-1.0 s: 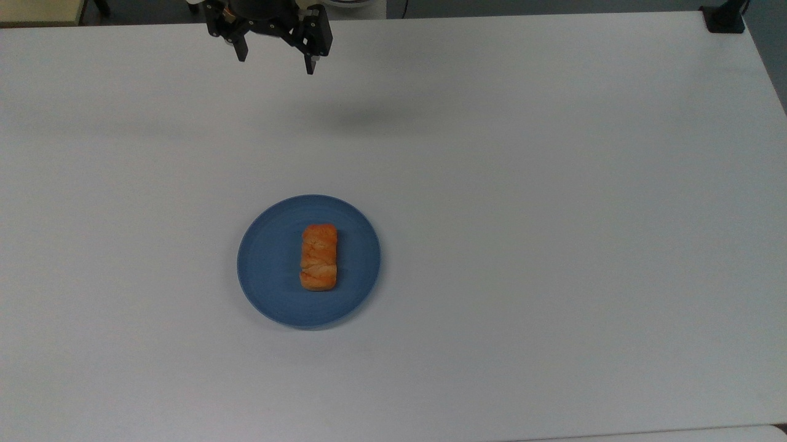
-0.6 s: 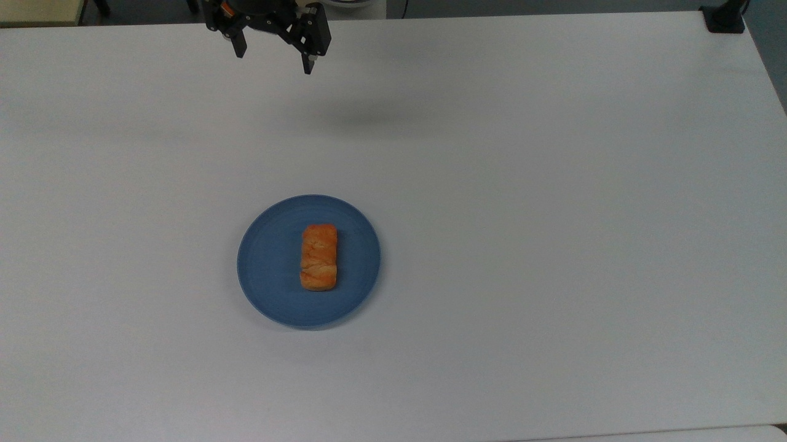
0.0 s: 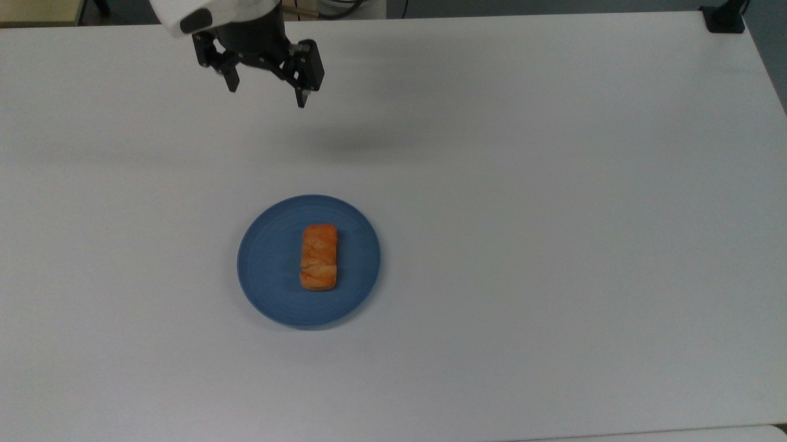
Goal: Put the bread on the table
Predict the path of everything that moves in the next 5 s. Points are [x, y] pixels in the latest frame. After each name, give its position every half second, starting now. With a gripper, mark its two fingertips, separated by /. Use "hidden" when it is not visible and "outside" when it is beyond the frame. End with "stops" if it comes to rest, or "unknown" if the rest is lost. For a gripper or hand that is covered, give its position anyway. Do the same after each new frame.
golden-brown bread: [318, 257] [318, 257] [318, 257] [318, 258] [313, 260] [335, 198] [457, 118] [543, 85] [564, 97] [566, 110] [568, 112]
black robot gripper: [232, 91]/[301, 107] [240, 191]/[303, 206] [272, 241]/[330, 254] [296, 255]/[331, 262] [304, 258]/[322, 263] [327, 191]/[341, 195] [449, 111]/[463, 115] [539, 81]/[551, 84] [560, 93]/[572, 96] [546, 109]/[577, 109] [532, 109]/[584, 111]

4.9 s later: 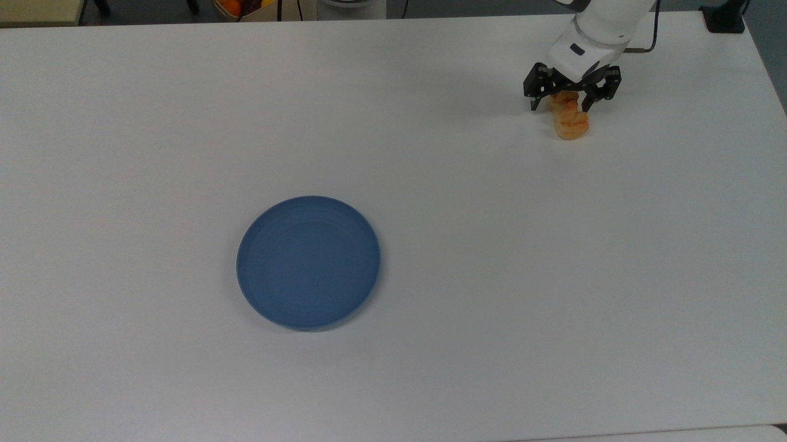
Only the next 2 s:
black robot gripper: [532, 109]/[584, 112] [526, 107]/[579, 110] [445, 99]/[506, 104] [355, 90]/[424, 97] [274, 80]/[344, 90]

